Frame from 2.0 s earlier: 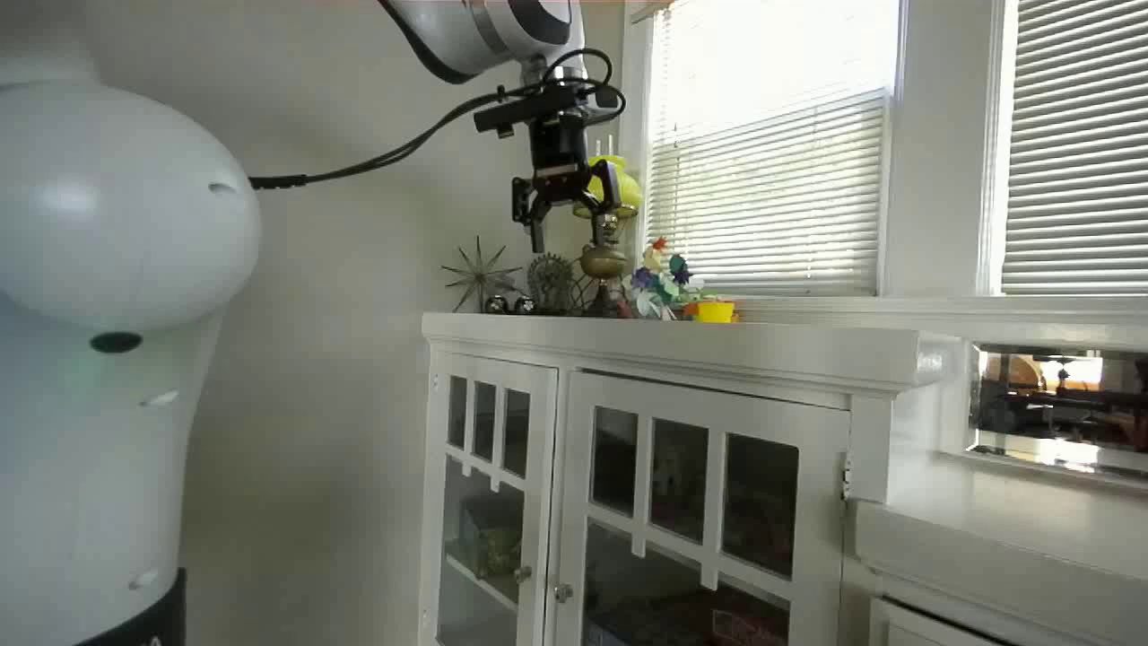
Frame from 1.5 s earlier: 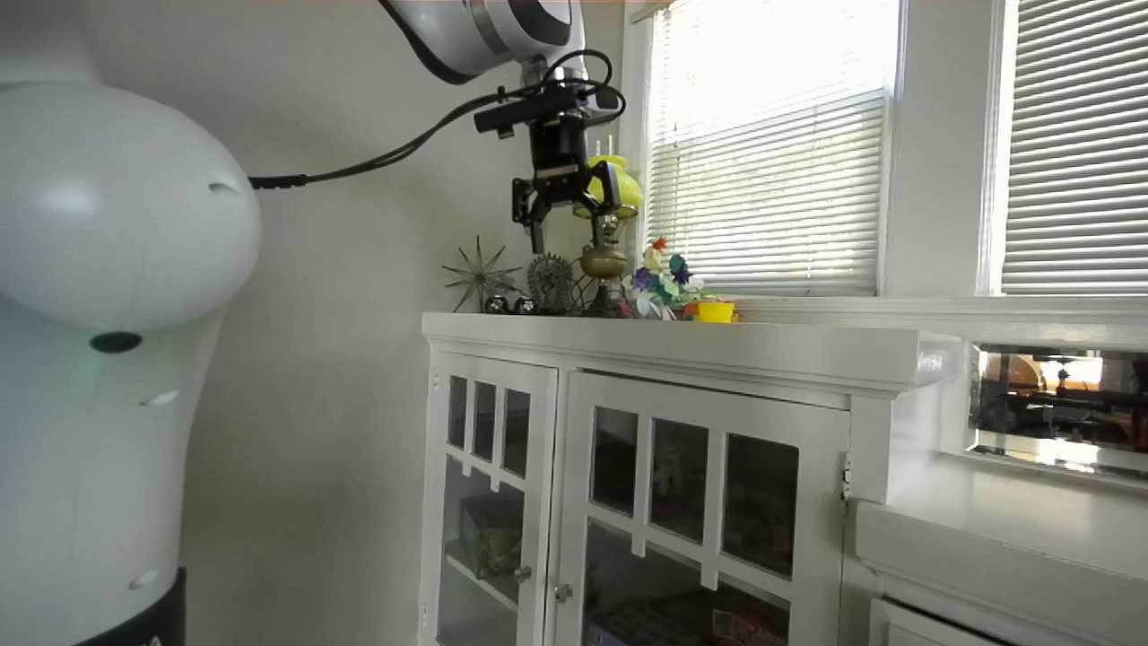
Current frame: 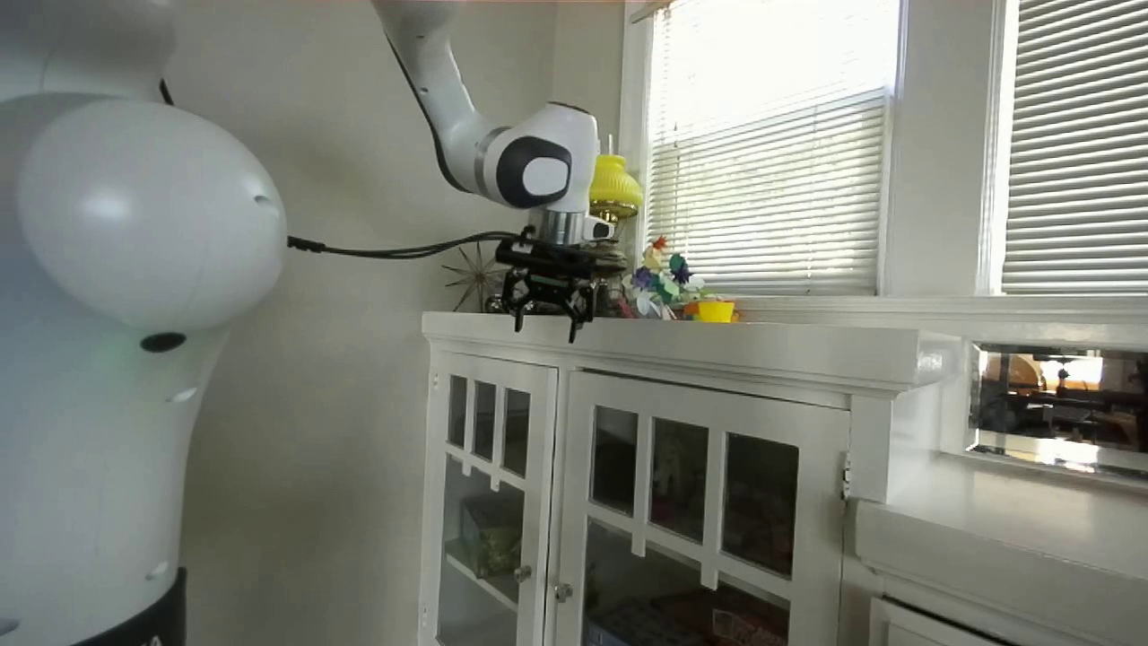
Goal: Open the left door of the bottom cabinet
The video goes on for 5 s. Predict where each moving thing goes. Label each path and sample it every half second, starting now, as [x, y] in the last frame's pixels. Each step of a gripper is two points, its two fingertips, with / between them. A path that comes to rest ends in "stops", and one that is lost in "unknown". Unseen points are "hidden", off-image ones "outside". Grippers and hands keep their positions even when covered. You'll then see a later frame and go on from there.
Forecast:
white glass-paned cabinet door: [488, 524] [488, 524] [488, 524] [488, 524] [488, 524] [488, 524] [489, 524] [477, 525] [459, 527] [441, 529] [420, 529]
gripper: [571, 341]/[522, 331] [535, 350]/[489, 344] [551, 373]/[506, 371] [553, 387]/[509, 386] [552, 386]/[510, 387] [551, 385]/[510, 389] [554, 384]/[513, 390] [547, 384]/[506, 388] [518, 385]/[474, 385] [471, 386]/[426, 382] [429, 324]/[385, 308]

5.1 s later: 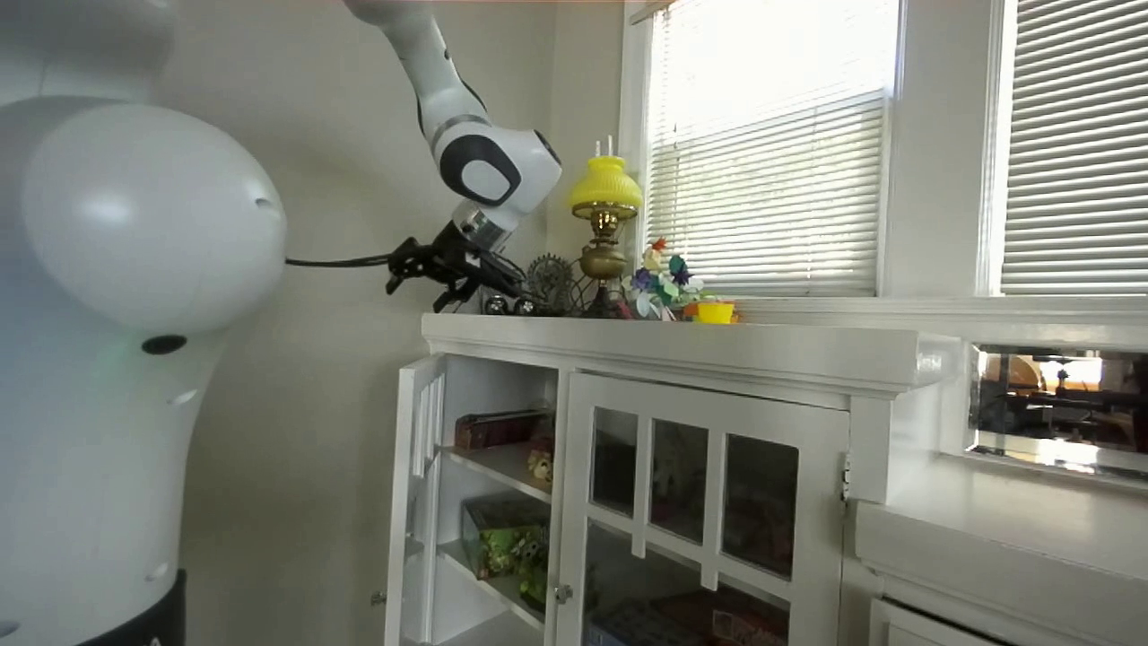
white glass-paned cabinet door: [414, 529] [411, 529] [411, 529] [411, 529] [409, 529] [397, 529] [380, 528] [361, 527] [347, 524] [335, 521] [330, 519]
gripper: [436, 310]/[392, 292] [462, 340]/[419, 325] [474, 387]/[435, 388] [472, 388]/[433, 391] [458, 383]/[420, 386] [439, 372]/[403, 376] [407, 376]/[372, 378] [379, 373]/[344, 376] [360, 369]/[329, 374] [340, 367]/[310, 372] [333, 365]/[304, 369]

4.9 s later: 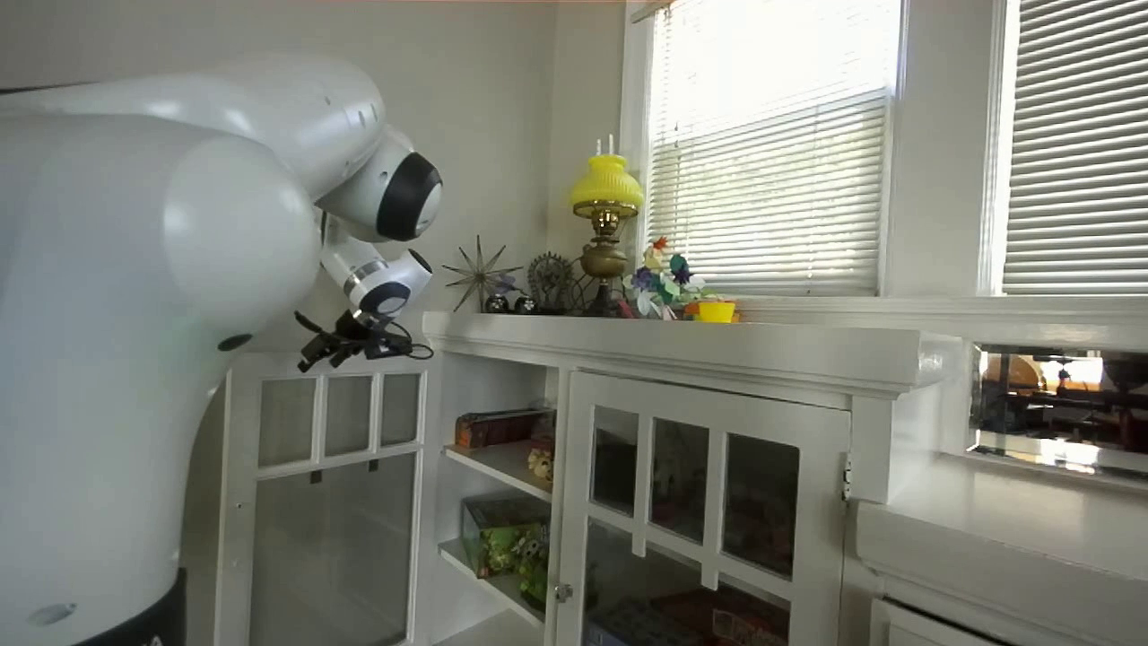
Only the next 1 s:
gripper: [333, 366]/[304, 370] [332, 365]/[303, 368] [332, 335]/[302, 327]

